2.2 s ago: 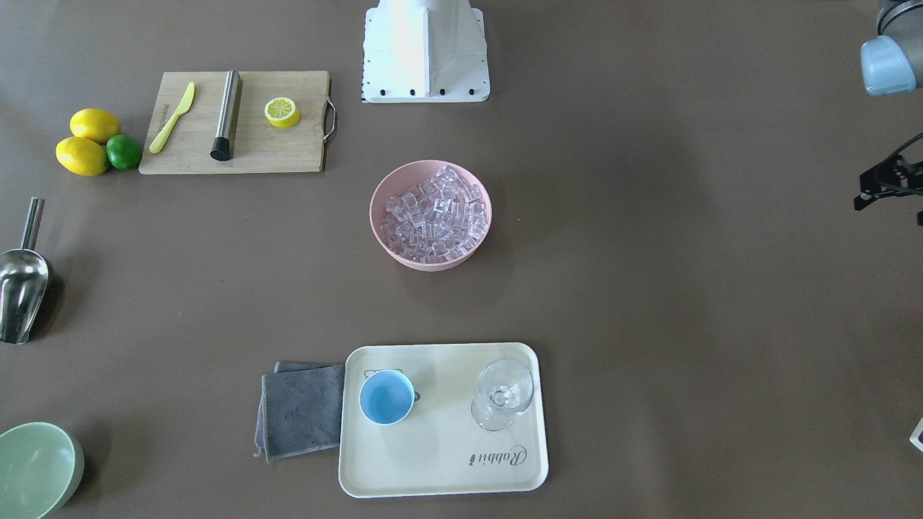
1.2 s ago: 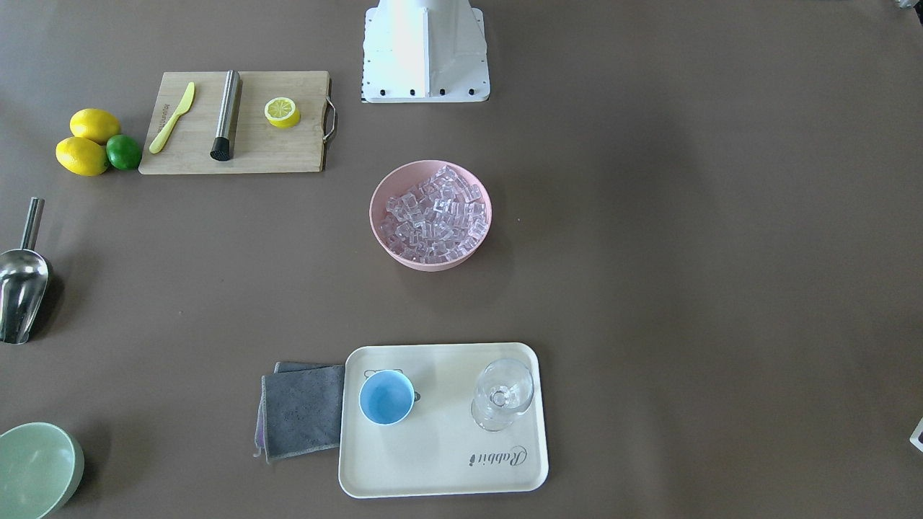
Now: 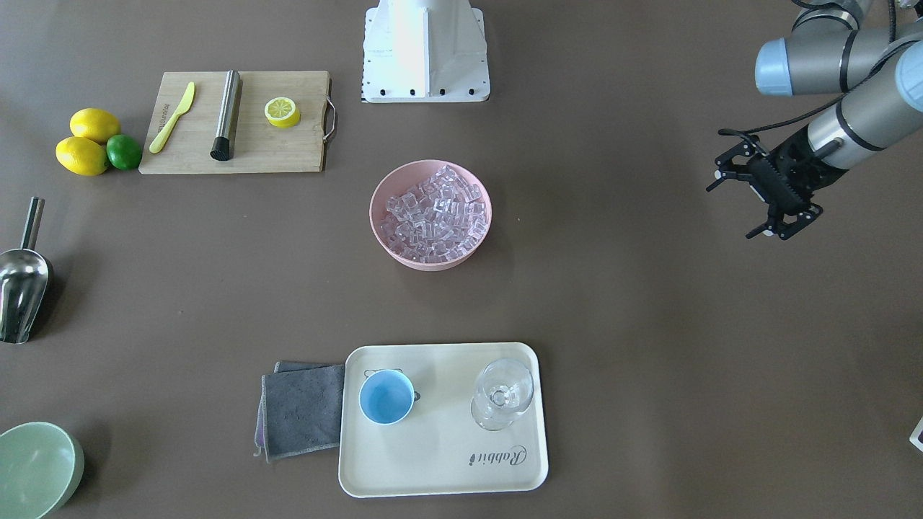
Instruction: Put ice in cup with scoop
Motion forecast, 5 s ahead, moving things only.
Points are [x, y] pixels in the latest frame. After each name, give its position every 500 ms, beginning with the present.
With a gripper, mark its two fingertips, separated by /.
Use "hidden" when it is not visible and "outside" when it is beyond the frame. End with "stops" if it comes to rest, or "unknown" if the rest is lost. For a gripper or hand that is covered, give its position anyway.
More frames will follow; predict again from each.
robot's left gripper: [750, 233]/[712, 193] [637, 230]/[617, 187] [591, 249]/[581, 207] [528, 246]/[523, 205] [505, 245]/[501, 206] stops
robot's right gripper: outside outside [12, 219]/outside [41, 220]/outside [48, 222]/outside [61, 220]/[15, 218] [65, 221]/[24, 220] [61, 222]/[31, 222] [57, 221]/[35, 221] [54, 219]/[42, 219] [47, 206]/[35, 208]

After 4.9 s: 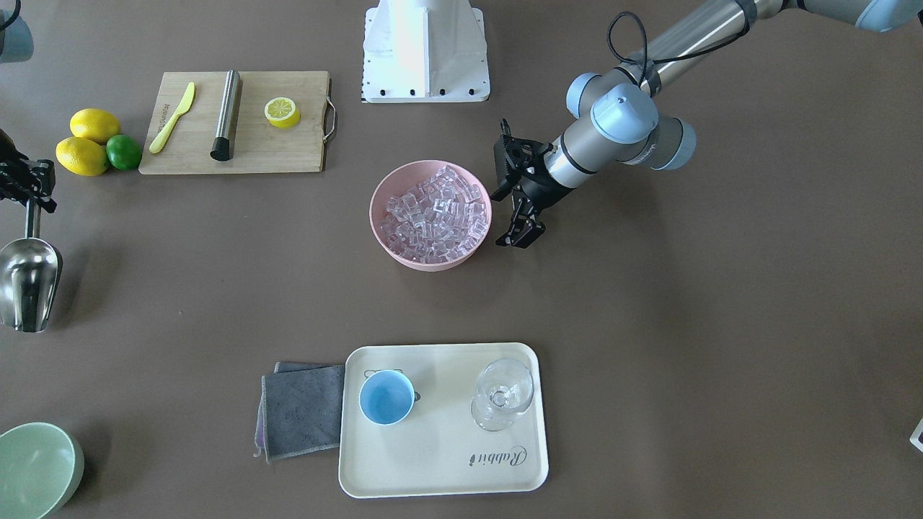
metal scoop: [29, 270] [18, 272] [38, 265] [100, 245] [158, 219] [209, 184] [252, 157] [270, 157] [295, 159] [330, 165] [349, 178]
robot's left gripper: [500, 248]/[495, 208] [503, 248]/[499, 208] [521, 244]/[516, 205] [525, 243]/[521, 204] [525, 242]/[521, 203] [525, 242]/[520, 203] [522, 242]/[518, 203] [508, 243]/[504, 204] [499, 245]/[493, 205] [497, 244]/[489, 204] [490, 244]/[483, 204]
robot's right gripper: [55, 209]/[43, 210] [26, 201]/[12, 204] [8, 208]/outside [21, 197]/[7, 204] [91, 188]/[81, 199] [159, 158]/[153, 169] [162, 123]/[157, 135] [181, 122]/[177, 134] [210, 122]/[206, 134] [250, 125]/[247, 137] [284, 141]/[282, 154]

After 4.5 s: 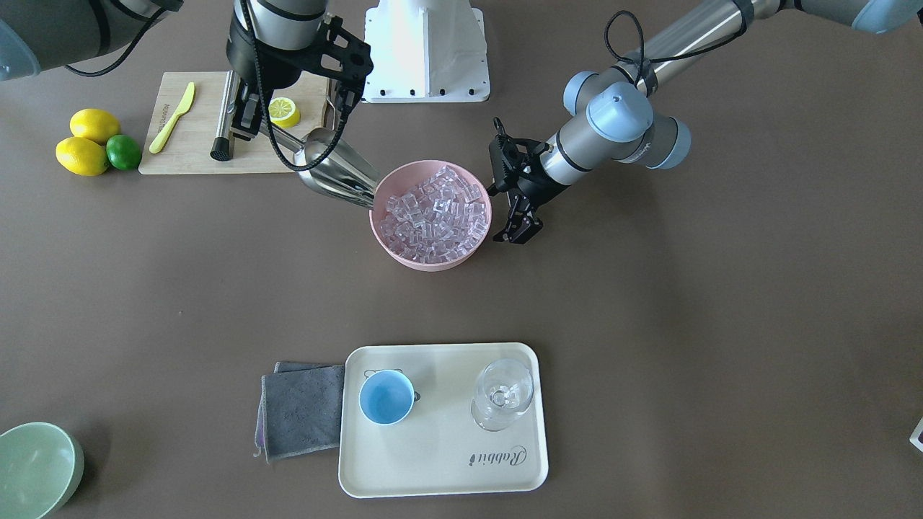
metal scoop: [329, 164] [348, 177] [365, 187] [378, 188] [391, 189] [400, 192] [404, 197] [405, 201] [407, 205] stops
small heap of ice cubes: [427, 213] [427, 213] [427, 213] [429, 214] [430, 215] [434, 216] [438, 218] [444, 218] [449, 218] [455, 218] [457, 215]
clear ice cube: [472, 236] [472, 236] [472, 236] [472, 236] [472, 236] [473, 237] [476, 239] [485, 246] [491, 253] [481, 260] [479, 261]
clear ice cube: [475, 212] [475, 212] [475, 212] [475, 212] [475, 212] [476, 212] [478, 212] [483, 213] [488, 214] stops
robot's right gripper: [247, 124]/[243, 136] [283, 140]/[280, 152] [292, 149]/[289, 162] [303, 147]/[302, 160] [315, 147]/[314, 159] [327, 154]/[326, 166] [335, 164]/[335, 175] [338, 172]/[338, 183] [335, 183]/[335, 194] [336, 198]/[336, 207] [337, 208]/[336, 217]

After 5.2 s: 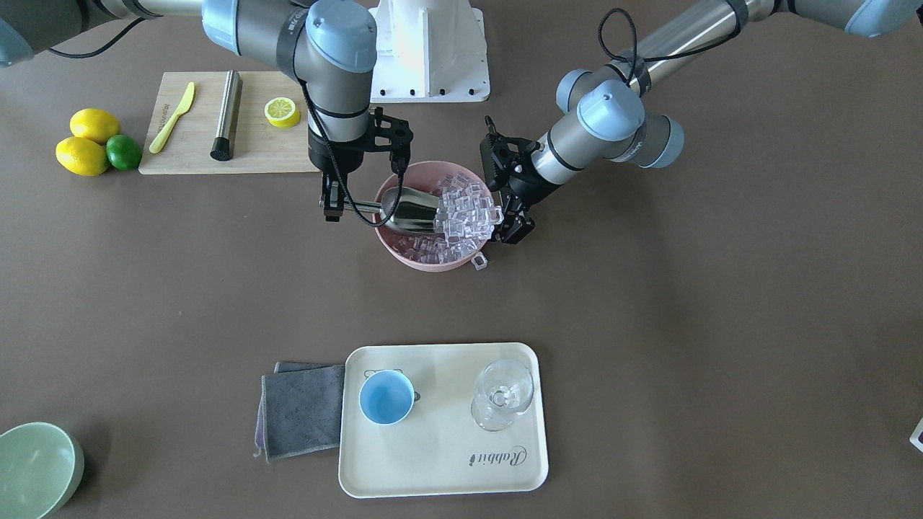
metal scoop: [410, 211] [408, 207] [406, 205] [404, 205] [401, 205] [388, 215] [355, 247] [329, 293] [320, 351] [320, 360] [322, 360]
small heap of ice cubes: [457, 213] [454, 209] [451, 206] [446, 207] [441, 207] [419, 220] [380, 257] [351, 307] [338, 363] [339, 373] [342, 375]
clear ice cube: [495, 215] [497, 222] [500, 229] [503, 237] [506, 244] stops
robot's left gripper: [489, 244]/[482, 203] [490, 244]/[483, 203] [492, 244]/[485, 204] [495, 244]/[488, 204] [511, 241]/[503, 202] [512, 240]/[505, 201] [512, 241]/[504, 201] [511, 241]/[504, 201] [515, 242]/[507, 202] [536, 244]/[528, 203] [544, 246]/[535, 204]
robot's right gripper: [334, 208]/[334, 218] [335, 209]/[334, 218] [335, 202]/[334, 212] [332, 204]/[330, 213] [333, 199]/[331, 209] [319, 202]/[316, 212] [284, 222]/[278, 233] [260, 252]/[252, 264] [251, 296]/[242, 307] stops

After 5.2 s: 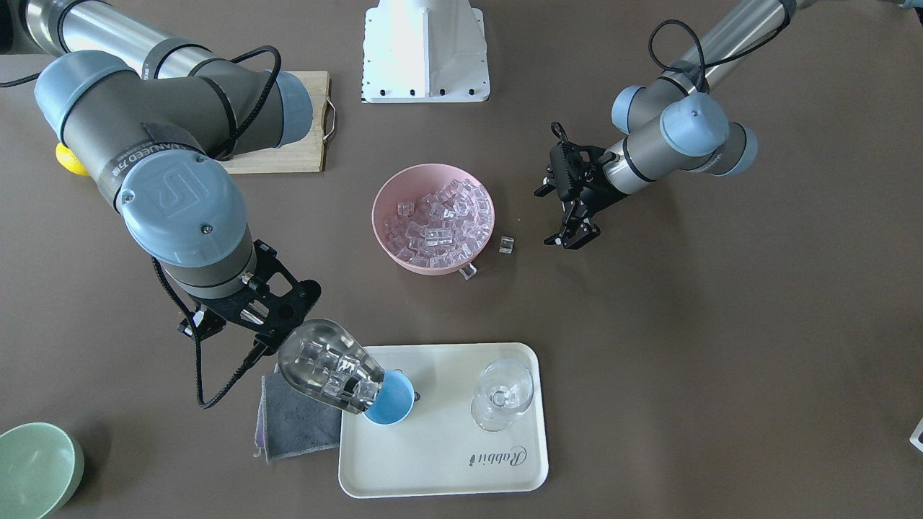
metal scoop: [323, 360] [322, 358] [320, 356] [320, 355] [320, 353] [319, 351] [249, 320] [174, 300] [95, 292] [21, 286] [16, 288]
small heap of ice cubes: [343, 376] [343, 376] [343, 375] [359, 382] [376, 391] [392, 399] stops
robot's left gripper: [545, 245]/[536, 203] [552, 244]/[542, 200] [609, 235]/[596, 191] [704, 245]/[674, 202] [904, 239]/[846, 207] outside outside outside outside outside outside
robot's right gripper: [249, 300]/[239, 311] [242, 299]/[232, 311] [238, 297]/[228, 309] [236, 292]/[226, 304] [238, 293]/[228, 305] [234, 284]/[225, 297] [181, 241]/[169, 251] [108, 213]/[92, 218] [64, 210]/[49, 211] [44, 218]/[31, 219] [40, 221]/[28, 221]

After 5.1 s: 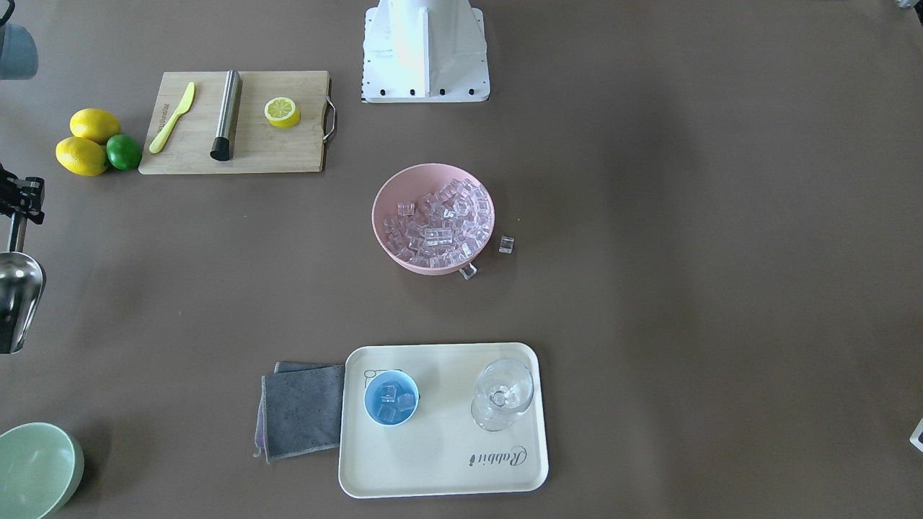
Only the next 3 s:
robot's right gripper: [40, 221]/[27, 222] [39, 222]/[27, 222] [49, 219]/[24, 220] [52, 213]/outside outside outside outside

